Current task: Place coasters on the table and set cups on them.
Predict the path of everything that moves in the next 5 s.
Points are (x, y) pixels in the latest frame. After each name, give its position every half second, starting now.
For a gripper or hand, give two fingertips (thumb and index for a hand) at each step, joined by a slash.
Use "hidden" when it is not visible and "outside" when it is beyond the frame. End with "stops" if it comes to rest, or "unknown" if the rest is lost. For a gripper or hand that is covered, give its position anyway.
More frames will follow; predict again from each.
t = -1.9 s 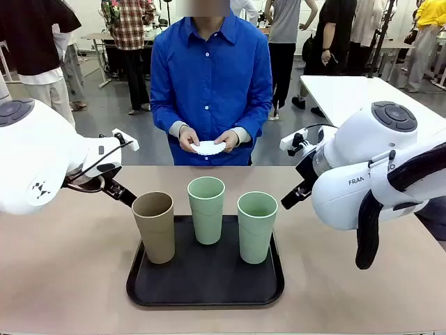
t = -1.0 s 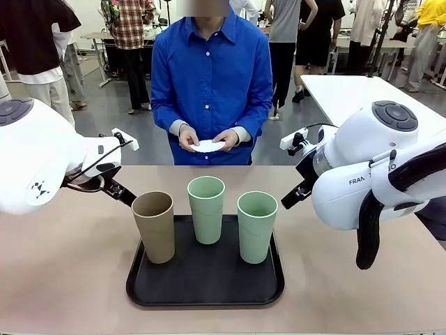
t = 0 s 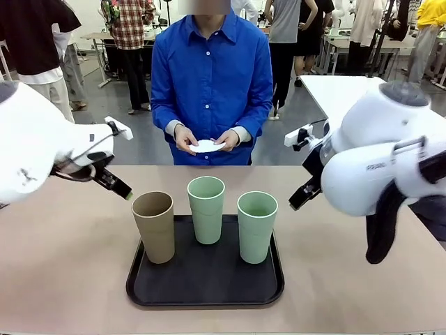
white scalloped coaster: (205, 146) (205, 147) (204, 147) (205, 147) (205, 146) (205, 145) (205, 145) (196, 147) (109, 165) (75, 193) (75, 196)
hand on the left: (197, 144)/(195, 154) (196, 144)/(193, 151) (194, 144)/(193, 150) (194, 144)/(193, 150) (195, 144)/(193, 149) (193, 144)/(193, 149) (195, 143)/(194, 149) (186, 147)/(186, 151) (105, 158)/(93, 156) (71, 184)/(61, 181) (68, 180)/(61, 184)
hand on the right: (215, 143)/(221, 149) (216, 142)/(222, 149) (215, 143)/(222, 150) (215, 144)/(221, 150) (216, 144)/(221, 150) (217, 143)/(221, 149) (217, 143)/(221, 149) (219, 144)/(218, 150) (222, 144)/(220, 150) stops
robot's left gripper: (130, 198)/(107, 183) (91, 197)/(68, 181) (76, 208)/(52, 191) (80, 195)/(58, 189) (48, 165)/(41, 188) outside outside stops
robot's right gripper: (315, 191)/(292, 207) (354, 183)/(326, 203) (369, 190)/(339, 212) (364, 195)/(334, 203) (407, 199)/(397, 169) (431, 196)/(435, 153) (442, 203)/outside stops

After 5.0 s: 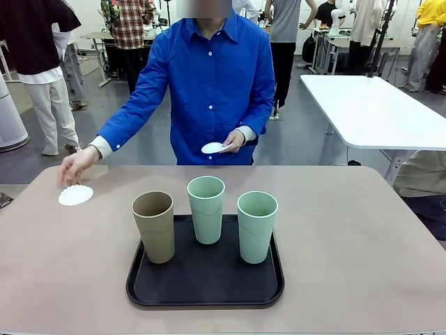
white scalloped coaster: (217, 148) (209, 147) (195, 148) (191, 147) (200, 145) (207, 147) (210, 148) stops
hand on the left: (68, 180)/(61, 184) (157, 151)/(161, 155) (178, 147)/(178, 154) (183, 145)/(182, 153) (192, 144)/(192, 151) (198, 145)/(197, 152) (201, 146)/(199, 154) stops
hand on the right: (224, 145)/(222, 151) (216, 145)/(215, 152) (203, 145)/(200, 152) (199, 144)/(197, 151) (209, 142)/(209, 149) (215, 142)/(218, 150) (218, 143)/(222, 151) (219, 144)/(225, 152) (218, 140)/(225, 151) stops
robot's left gripper: outside outside outside outside outside (53, 173)/(48, 167) (80, 202)/(82, 186) (82, 212)/(87, 192) (87, 208)/(94, 188) (102, 217)/(115, 190) (101, 223)/(120, 203)

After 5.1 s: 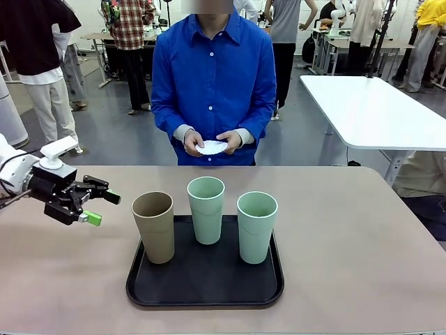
robot's left gripper: (101, 222)/(120, 202) (104, 223)/(122, 202) (104, 224)/(122, 203) (112, 236)/(129, 215) (127, 231)/(141, 208) (132, 237)/(147, 214) (136, 241)/(152, 218) (143, 245)/(159, 222) (149, 250)/(165, 226) (154, 254)/(172, 230) (159, 256)/(176, 232)

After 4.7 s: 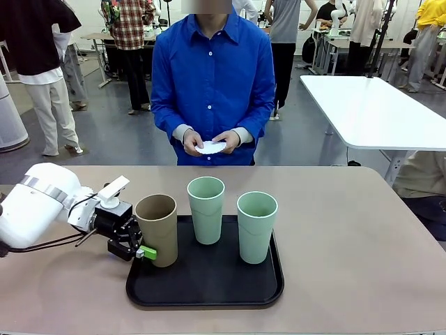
brown cup: (158, 230) (159, 228) (160, 227) (143, 200) (117, 167) (96, 151) (75, 135) (44, 115) (32, 112) (35, 116) (39, 121)
robot's left gripper: (157, 256)/(174, 231) (160, 256)/(177, 231) (165, 254)/(180, 233) (153, 236)/(168, 214) (131, 190)/(147, 170) (130, 188)/(146, 168) (98, 162)/(109, 147) (56, 133)/(62, 120) (41, 126)/(48, 113) (48, 131)/(54, 120) (48, 131)/(54, 120)

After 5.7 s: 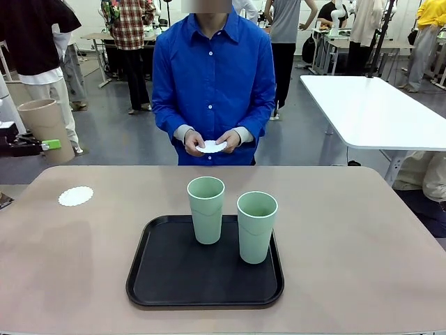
brown cup: (48, 131) (56, 149) (63, 168) (63, 167) (64, 170) (65, 171) (66, 172) stops
robot's left gripper: (61, 144)/(67, 134) (67, 165)/(73, 153) (72, 181)/(79, 170) (72, 181)/(80, 170) (73, 182)/(80, 171) (71, 185)/(80, 173) (73, 187)/(83, 174) (75, 188)/(84, 175) (75, 188)/(84, 175) (74, 190)/(84, 175) (74, 192)/(84, 176)

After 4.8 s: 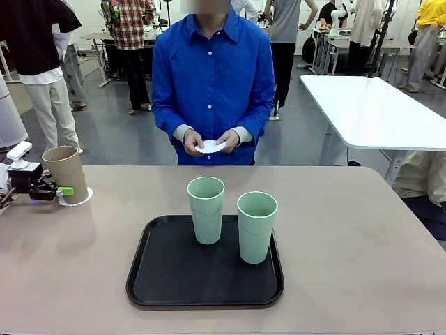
robot's left gripper: (74, 191)/(84, 175) (74, 191)/(84, 175) (72, 192)/(83, 176) (70, 191)/(81, 175) (64, 192)/(76, 176) (57, 192)/(70, 177) (44, 194)/(56, 178) (23, 164)/(23, 148) (10, 165)/(11, 148) (9, 182)/(7, 160) (10, 186)/(7, 165)

